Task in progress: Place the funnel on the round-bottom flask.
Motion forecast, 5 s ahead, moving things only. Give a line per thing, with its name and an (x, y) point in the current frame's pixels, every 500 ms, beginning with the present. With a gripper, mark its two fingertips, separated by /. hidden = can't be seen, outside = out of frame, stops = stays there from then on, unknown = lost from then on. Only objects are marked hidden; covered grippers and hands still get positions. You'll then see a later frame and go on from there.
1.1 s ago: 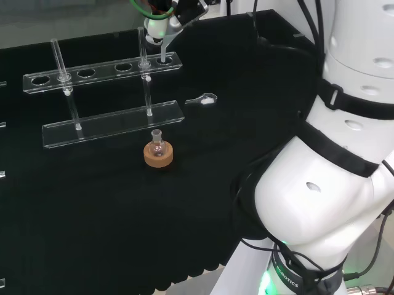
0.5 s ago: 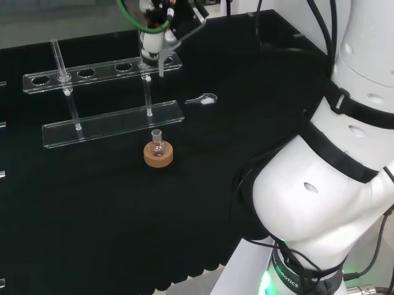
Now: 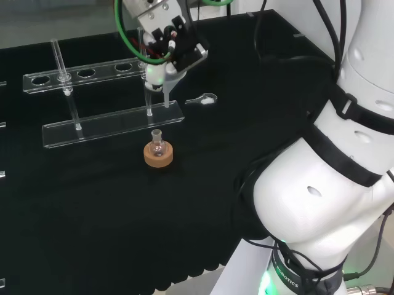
translucent plastic funnel: (168, 81) (161, 92) (158, 93) (154, 99) (153, 104) (155, 105) (156, 107) (158, 110) (159, 113) (157, 117) (155, 120)
robot gripper: (155, 90)/(171, 75) (149, 106)/(163, 87) (146, 107)/(161, 87) (143, 112)/(157, 94) (142, 116)/(155, 99) (144, 117)/(157, 100) (146, 118)/(159, 101) (148, 120)/(161, 103) (149, 125)/(160, 107) (147, 128)/(158, 111) (145, 131)/(156, 114)

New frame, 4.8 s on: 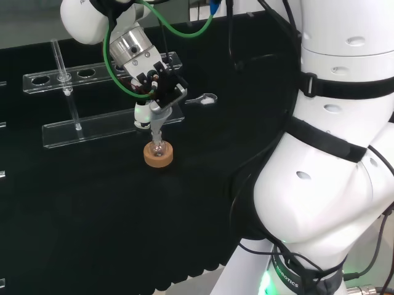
robot gripper: (145, 131)/(156, 114) (146, 131)/(157, 114) (147, 132)/(158, 115) (148, 132)/(159, 115) (149, 133)/(160, 116) (150, 133)/(160, 116) (149, 133)/(159, 116) (148, 133)/(159, 115) (144, 131)/(158, 113) (139, 125)/(159, 107) (139, 112)/(165, 96)

